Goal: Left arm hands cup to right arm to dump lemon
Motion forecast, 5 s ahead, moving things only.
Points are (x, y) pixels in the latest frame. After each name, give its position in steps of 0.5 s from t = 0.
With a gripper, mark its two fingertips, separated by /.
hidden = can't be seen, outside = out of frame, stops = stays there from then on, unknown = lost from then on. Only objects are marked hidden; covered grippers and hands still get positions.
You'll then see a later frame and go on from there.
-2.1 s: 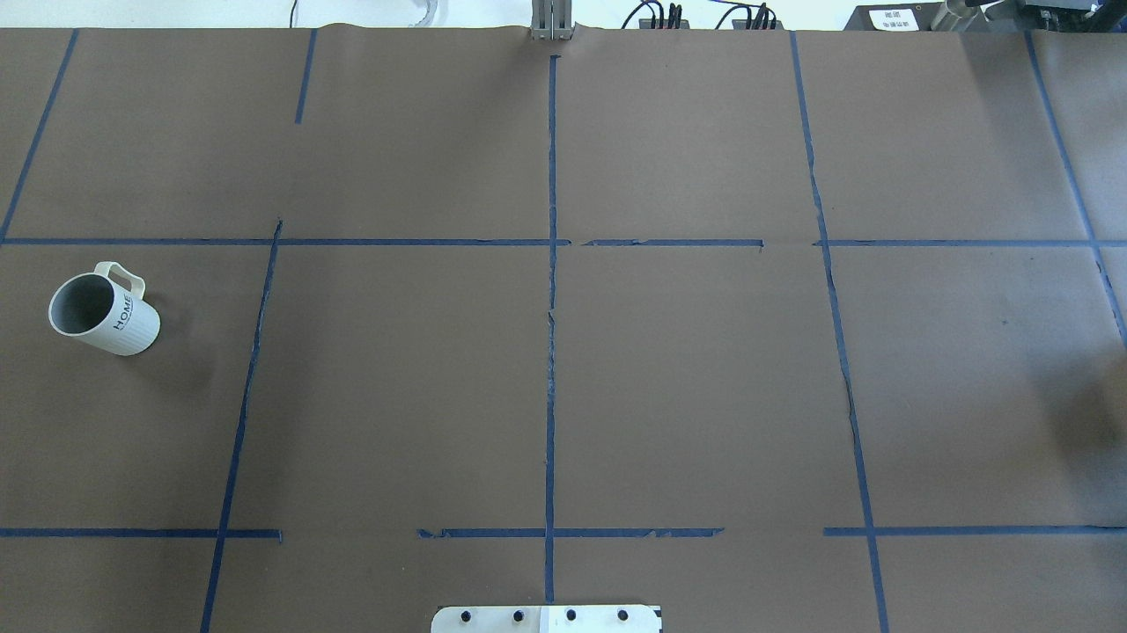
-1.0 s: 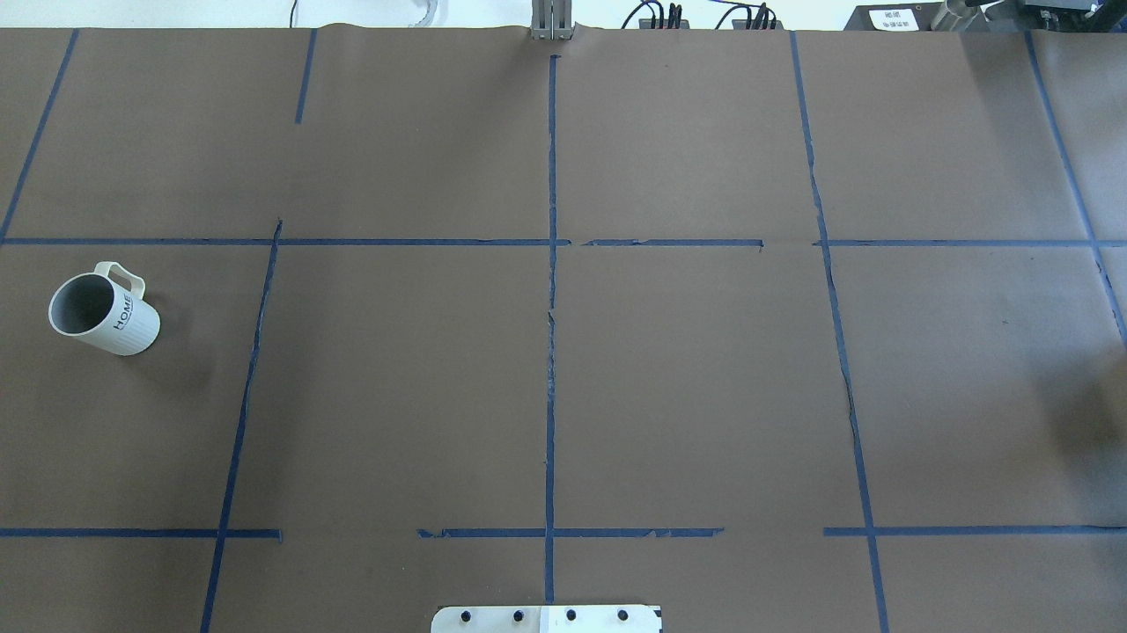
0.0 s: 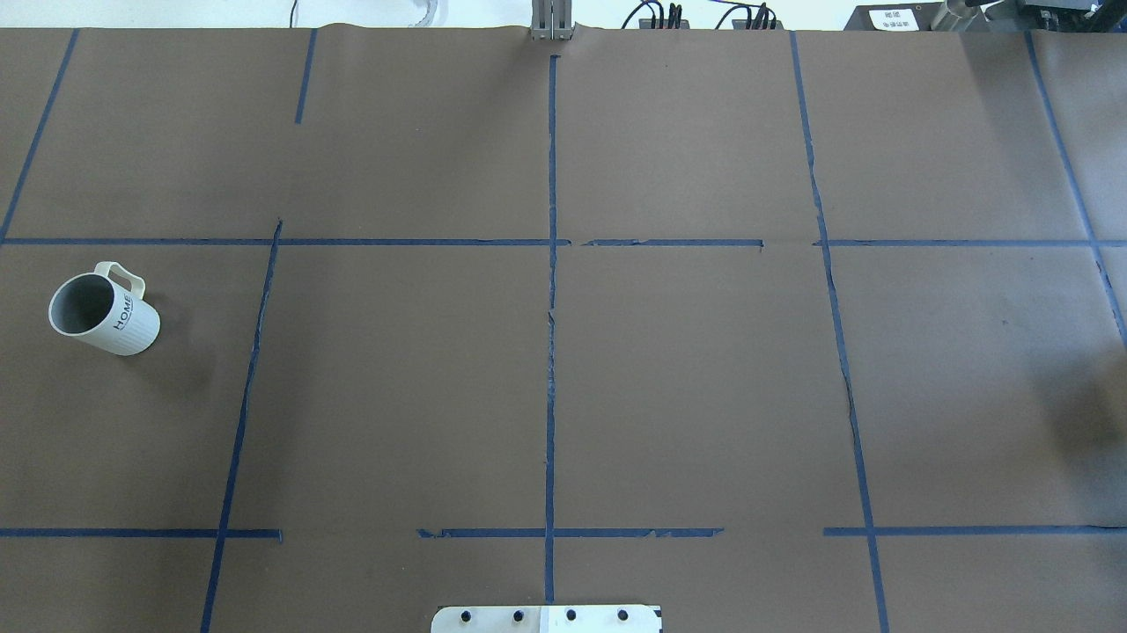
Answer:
white mug: (106, 311) (106, 311) (106, 311) (106, 311) (106, 311) (106, 311) (122, 295) (165, 252) (305, 228) (459, 234) (559, 245)
robot's left gripper: outside outside outside outside/(27, 297) (7, 321)/(73, 319) (27, 318)/(87, 318) (60, 313)/(73, 313) (126, 259)/(129, 258) (280, 234)/(283, 233) (425, 243)/(428, 242) (529, 251)/(532, 249)
robot's right gripper: outside outside outside outside outside outside outside (1065, 257)/(1125, 245) (954, 244)/(1010, 226) (861, 264)/(914, 233) (775, 298)/(828, 259)

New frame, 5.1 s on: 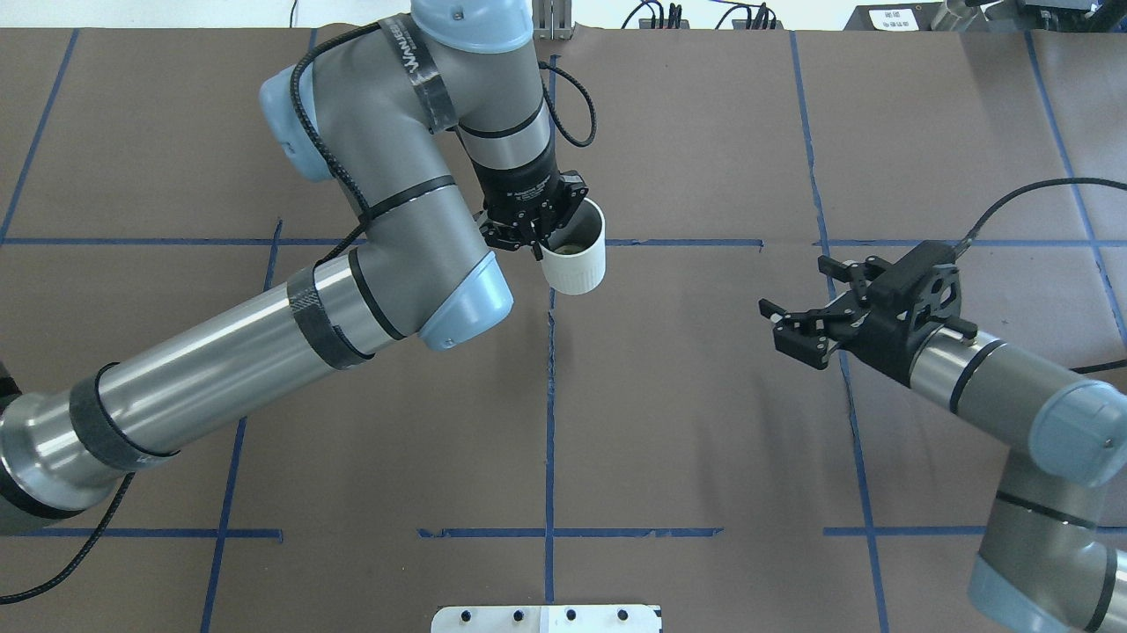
white mug: (570, 246) (620, 269) (658, 290) (673, 305) (682, 309) (690, 307) (703, 303) (786, 291) (935, 278) (1067, 278) (1118, 302)
yellow lemon: hidden hidden (656, 299) (669, 314) (679, 318) (687, 317) (702, 314) (745, 311) hidden hidden hidden
robot's left gripper: (537, 252)/(540, 251) (599, 275)/(602, 273) (626, 301)/(629, 300) (638, 317)/(641, 316) (648, 323)/(651, 321) (653, 324)/(659, 320) (639, 312)/(683, 289) (594, 278)/(669, 237) (573, 272)/(646, 231) (567, 271)/(638, 230) (566, 267)/(638, 226)
robot's right gripper: (762, 303)/(815, 264) (672, 338)/(728, 296) (653, 341)/(710, 301) (646, 338)/(704, 297) (646, 338)/(704, 296) (652, 333)/(705, 295) (665, 328)/(718, 291) (741, 318)/(796, 286) (876, 296)/(931, 276) (1014, 291)/(1051, 286) outside

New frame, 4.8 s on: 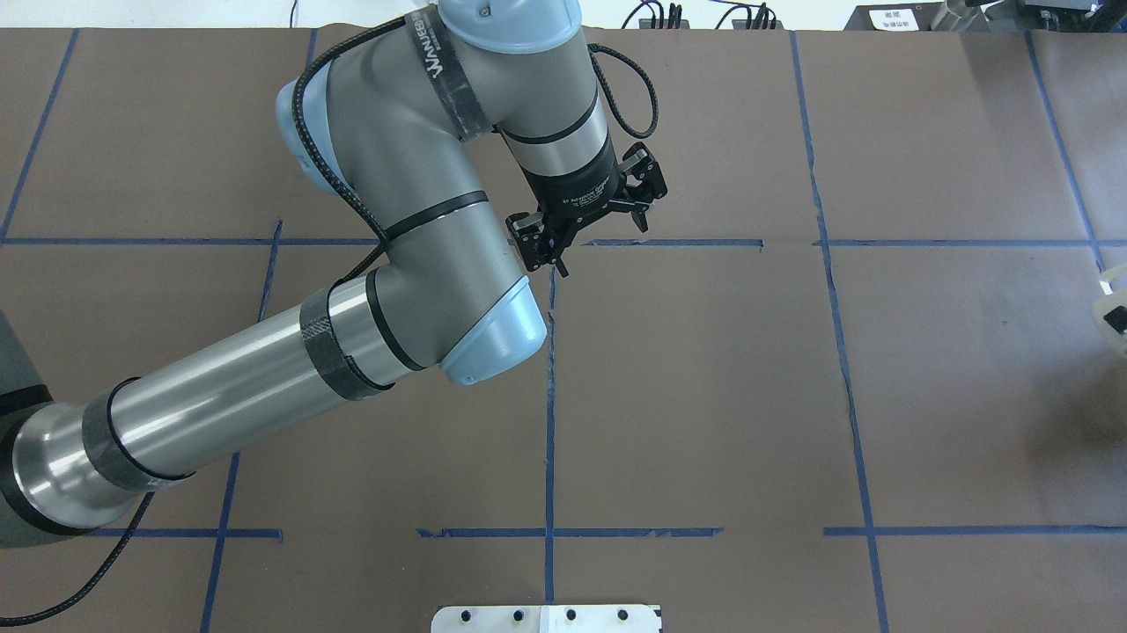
robot's left gripper: (566, 269)/(638, 228) (566, 266)/(637, 225) (565, 264)/(636, 223) (564, 264)/(635, 223) (564, 263)/(636, 222) (562, 258)/(633, 217) (562, 258)/(633, 217) (559, 251)/(629, 210) (557, 247)/(627, 206) (553, 249)/(622, 209) (549, 251)/(618, 211)
robot's right gripper: (1105, 307)/outside outside outside outside outside outside outside outside outside outside outside/(1104, 263)

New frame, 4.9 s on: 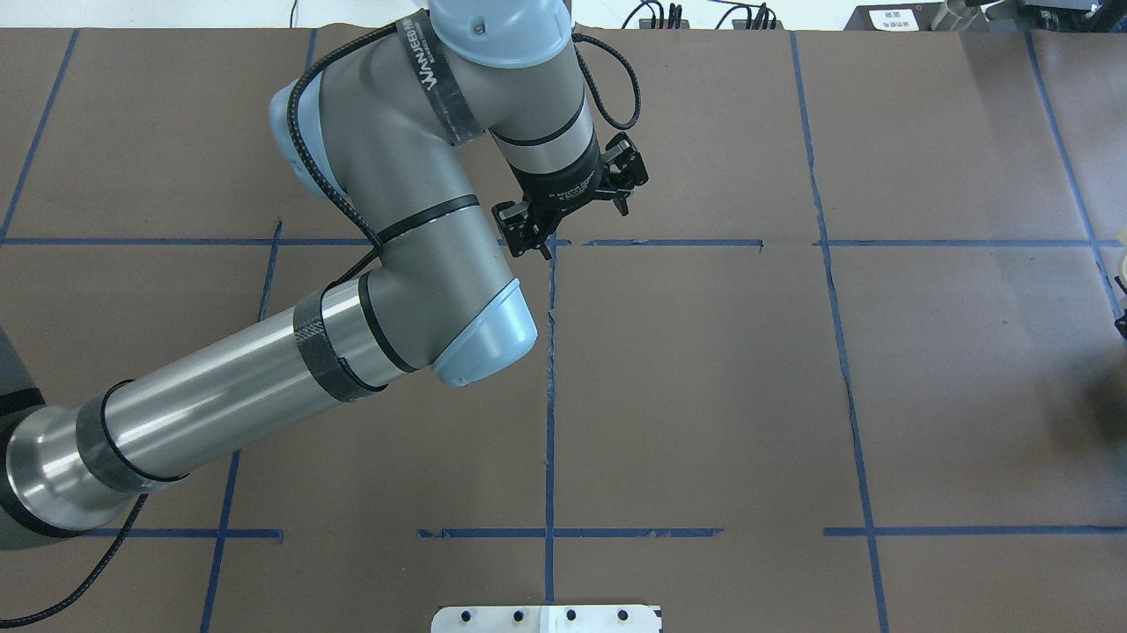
white mug: hidden (1062, 206) (934, 201) (796, 203) (693, 235) (632, 257) (623, 260) stops
robot's left gripper: (549, 251)/(619, 211) (545, 252)/(614, 212) (534, 244)/(604, 205) (528, 230)/(598, 192) (537, 229)/(608, 191) (547, 246)/(617, 209) (556, 271)/(620, 240) (565, 274)/(613, 251) (565, 275)/(608, 255) (572, 272)/(601, 258) (585, 267)/(589, 264)
robot's right gripper: outside/(1120, 269) (1069, 177)/(1021, 220) (893, 174)/(910, 199) (736, 219)/(785, 217) (635, 258)/(693, 246) (597, 276)/(657, 260) (588, 279)/(648, 262) (581, 276)/(643, 259) (579, 270)/(641, 253) (582, 271)/(644, 254) (584, 278)/(653, 259)

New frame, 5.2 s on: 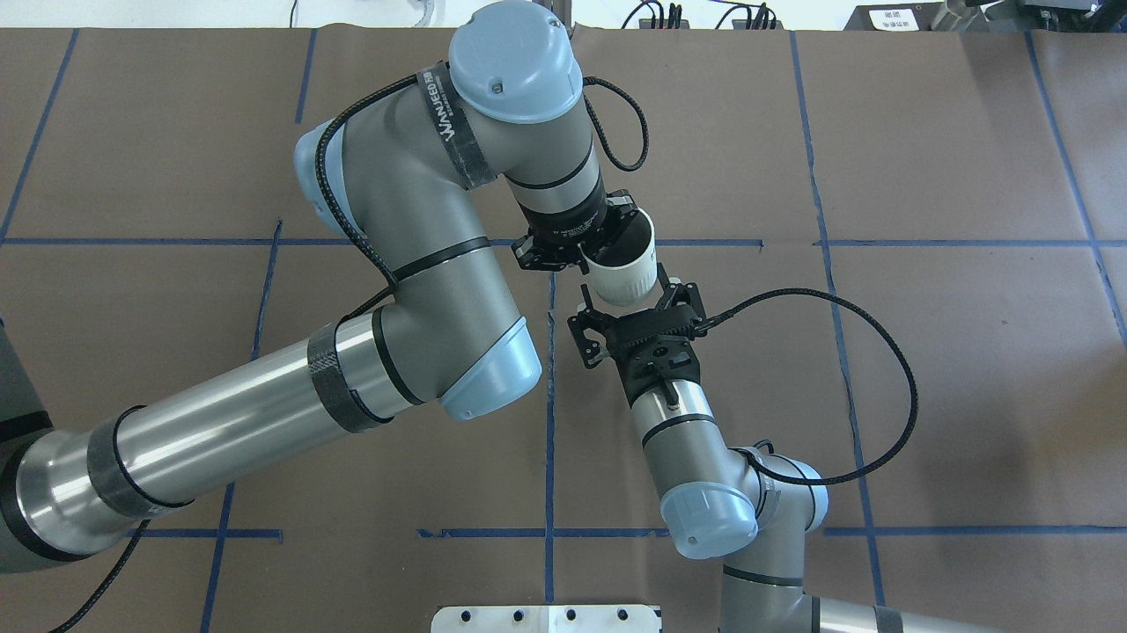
white mug: (620, 257) (596, 208) (441, 225) (236, 272) (109, 313) (83, 335) (73, 344) stops
robot's left gripper: (586, 266)/(591, 264) (569, 225)/(574, 223) (405, 234)/(409, 232) (192, 271)/(196, 271) (79, 310)/(82, 310) (38, 337)/(42, 337) (30, 342)/(48, 340) outside/(31, 291) outside outside outside
robot's right gripper: (588, 287)/(656, 267) (603, 291)/(669, 271) (630, 236)/(695, 216) (729, 173)/(791, 154) (858, 133)/(915, 119) (894, 132)/(951, 120) (896, 135)/(953, 123) (940, 124)/(1000, 117) (1103, 171)/outside outside outside

